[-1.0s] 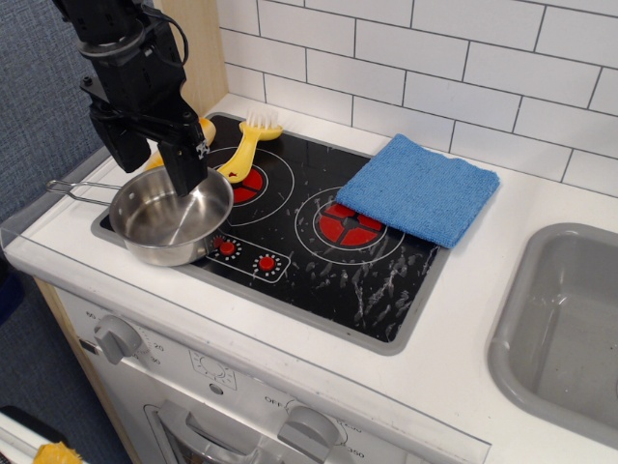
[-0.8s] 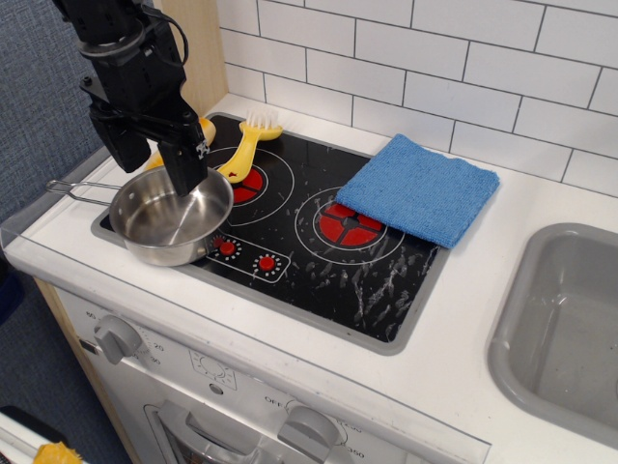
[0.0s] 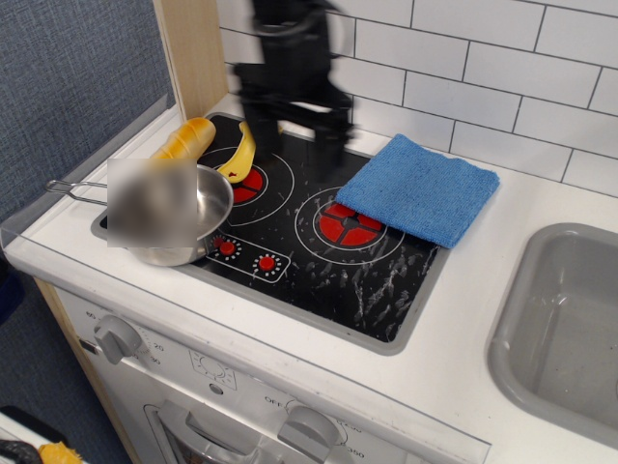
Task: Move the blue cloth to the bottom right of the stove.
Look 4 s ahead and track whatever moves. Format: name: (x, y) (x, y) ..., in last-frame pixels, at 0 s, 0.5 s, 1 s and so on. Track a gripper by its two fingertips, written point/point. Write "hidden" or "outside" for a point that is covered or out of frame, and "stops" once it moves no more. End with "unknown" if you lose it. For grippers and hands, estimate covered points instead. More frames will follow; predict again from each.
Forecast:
blue cloth: (419, 190) (419, 190) (419, 190) (413, 199) (404, 213) (361, 261) (339, 283) (338, 297) (338, 297)
black robot gripper: (266, 153)/(326, 176) (344, 163)/(404, 187) (389, 168)/(445, 192) (382, 184)/(436, 211) (370, 200)/(423, 228) (320, 254)/(372, 291) (295, 287)/(347, 332) (296, 245)/(355, 287) (281, 211)/(337, 252)

